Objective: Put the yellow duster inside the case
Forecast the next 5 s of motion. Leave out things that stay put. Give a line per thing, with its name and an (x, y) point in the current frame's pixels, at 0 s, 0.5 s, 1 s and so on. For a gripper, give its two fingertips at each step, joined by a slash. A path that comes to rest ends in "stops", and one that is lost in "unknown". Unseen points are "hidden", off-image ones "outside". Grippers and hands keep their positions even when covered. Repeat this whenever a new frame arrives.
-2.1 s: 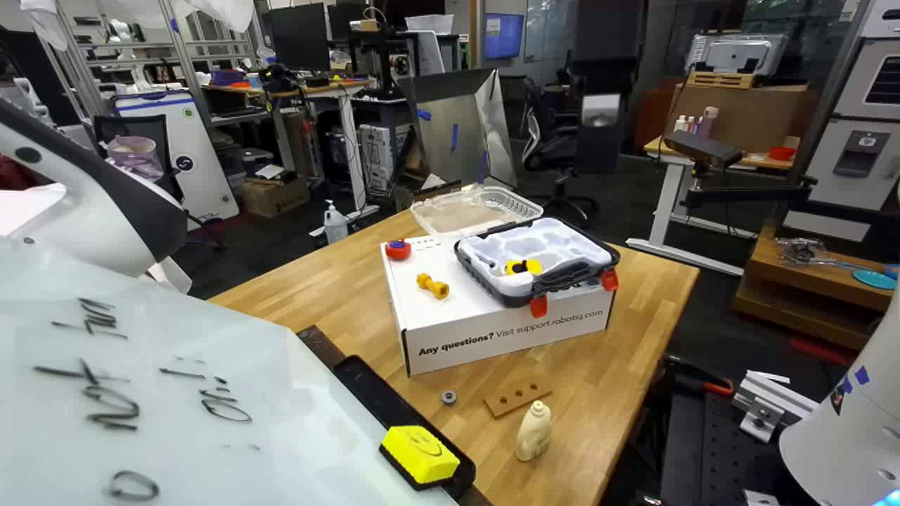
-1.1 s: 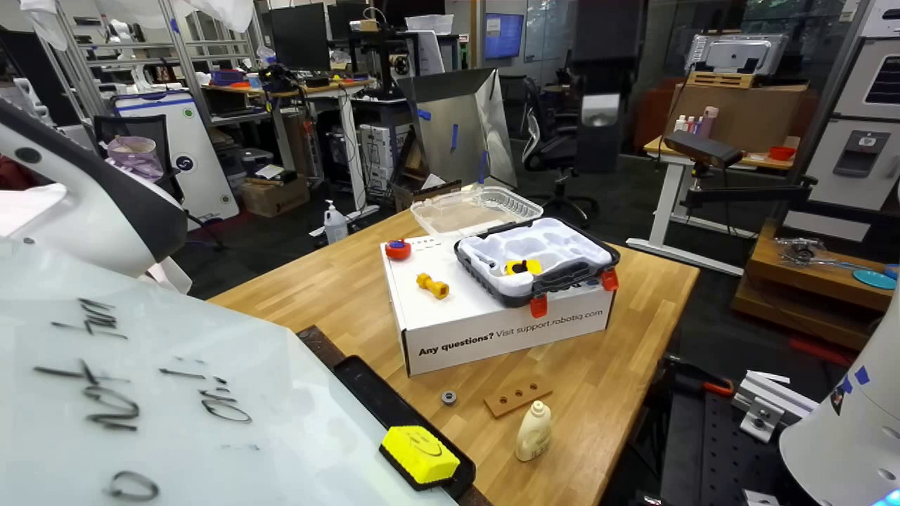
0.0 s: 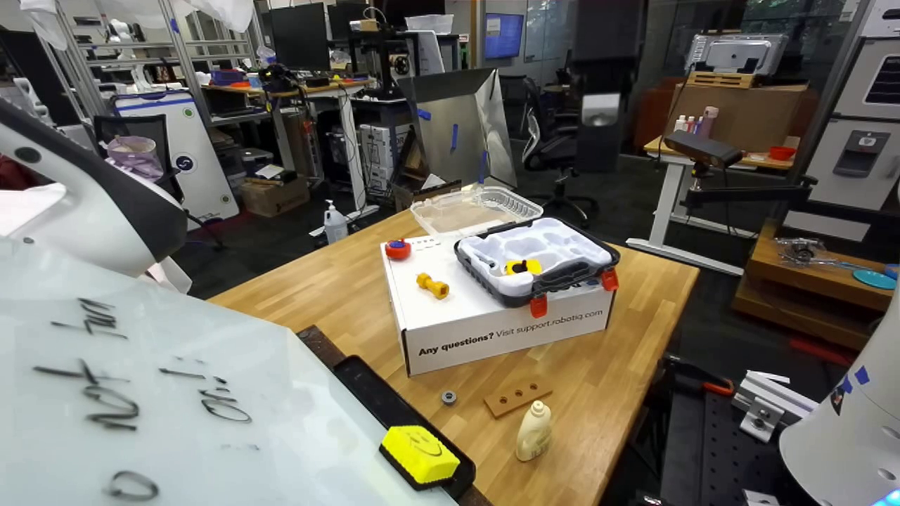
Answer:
gripper: (596, 165)/(591, 170) (587, 168)/(579, 179) (550, 215)/(531, 243) (534, 225)/(510, 256) (517, 214)/(501, 250) (482, 215)/(476, 251) (482, 216)/(476, 251) (482, 228)/(505, 270) (482, 230)/(505, 272) (448, 241)/(475, 286) (423, 294)/(470, 342)

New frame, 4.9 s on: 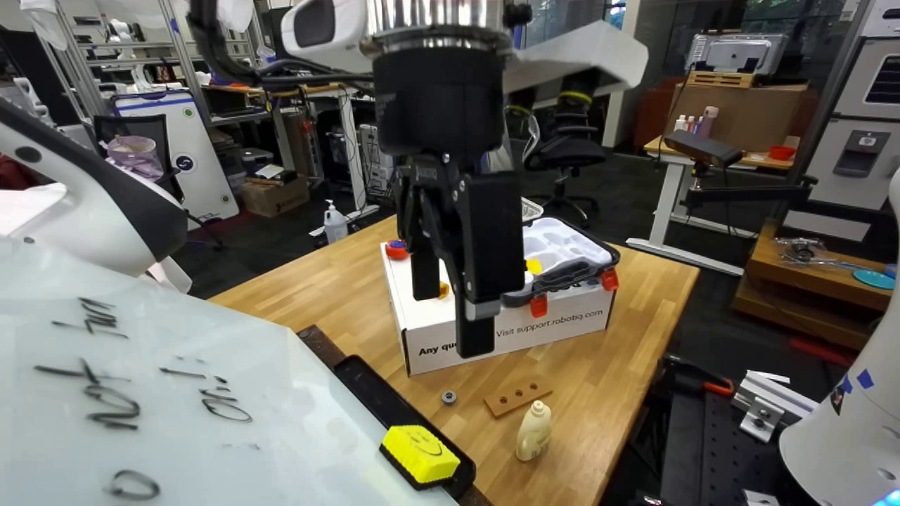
gripper: (424, 295)/(471, 344) (422, 294)/(469, 342) (377, 289)/(407, 340) (367, 314)/(403, 360) (367, 315)/(403, 363) (380, 333)/(420, 381) (393, 356)/(457, 404) (413, 380)/(497, 428) (414, 383)/(497, 430) (405, 385)/(479, 434) (407, 409)/(479, 461)

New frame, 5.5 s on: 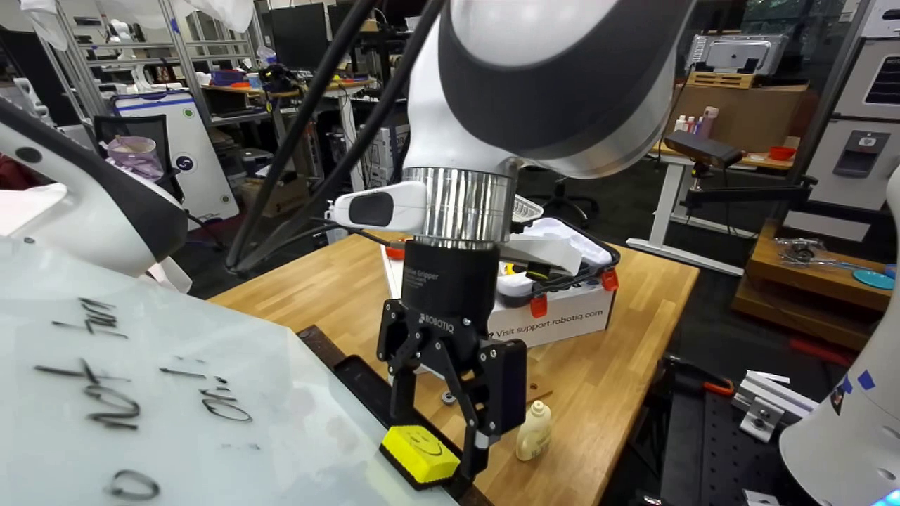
yellow duster: (419, 457) (419, 457) (419, 457) (415, 453) (407, 444) (415, 389) (443, 296) (459, 245) (460, 237) (462, 223) (479, 199)
gripper: (403, 411)/(471, 462) (396, 414)/(462, 463) (390, 420)/(453, 470) (389, 429)/(438, 471) (391, 431)/(424, 460) (388, 383)/(419, 413) (433, 263)/(448, 289) (454, 230)/(457, 251) (455, 231)/(457, 252) (463, 213)/(457, 229) (488, 192)/(471, 200)

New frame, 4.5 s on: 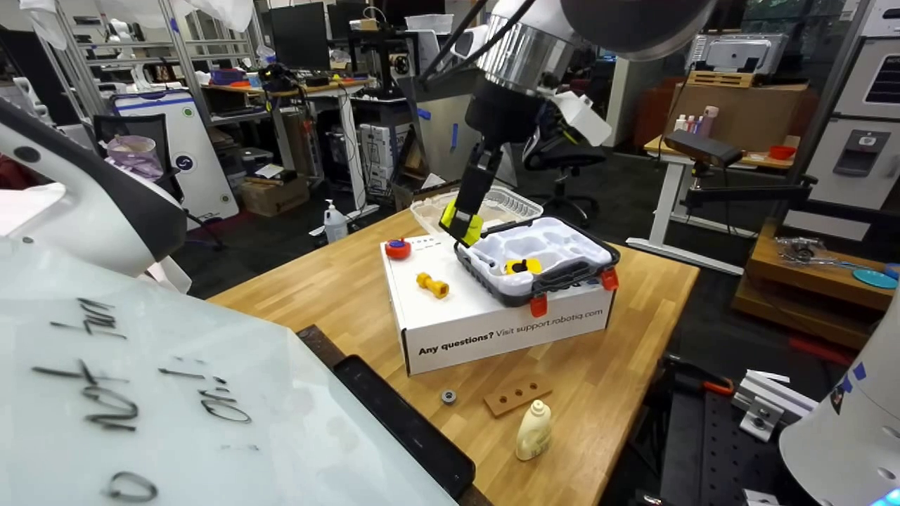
yellow duster: (461, 225) (478, 199) (484, 195) (484, 207) (502, 209) (512, 214) (517, 212) (521, 219) (524, 225) (529, 235) (530, 235)
gripper: (462, 216)/(457, 232) (486, 192)/(470, 202) (491, 190)/(473, 198) (491, 203)/(472, 210) (510, 206)/(491, 212) (520, 212)/(501, 217) (525, 210)/(506, 215) (530, 218)/(510, 222) (533, 225)/(512, 228) (538, 235)/(516, 237) (540, 234)/(518, 236)

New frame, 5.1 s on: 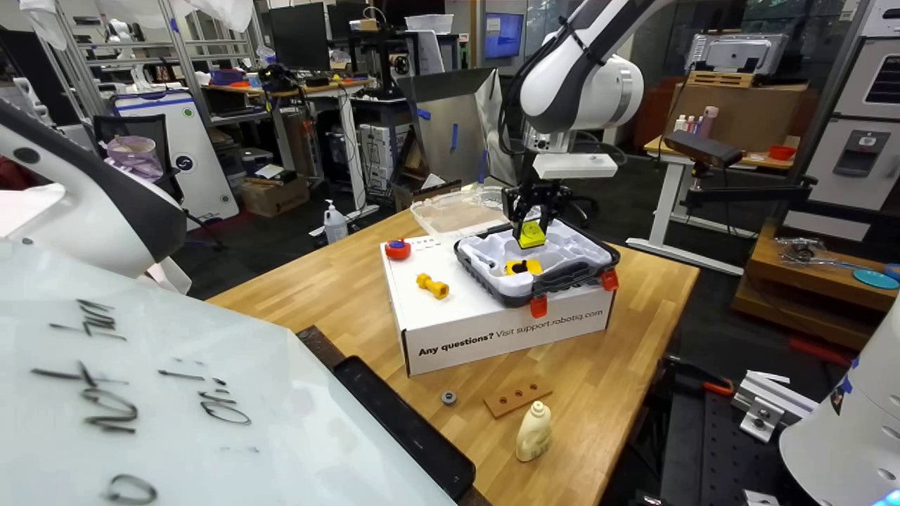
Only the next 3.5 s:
gripper: (540, 234)/(518, 236) (539, 234)/(518, 236) (539, 234)/(518, 237) (537, 235)/(515, 237) (541, 232)/(511, 236) (543, 227)/(506, 231) (555, 220)/(516, 223) (595, 220)/(562, 226)

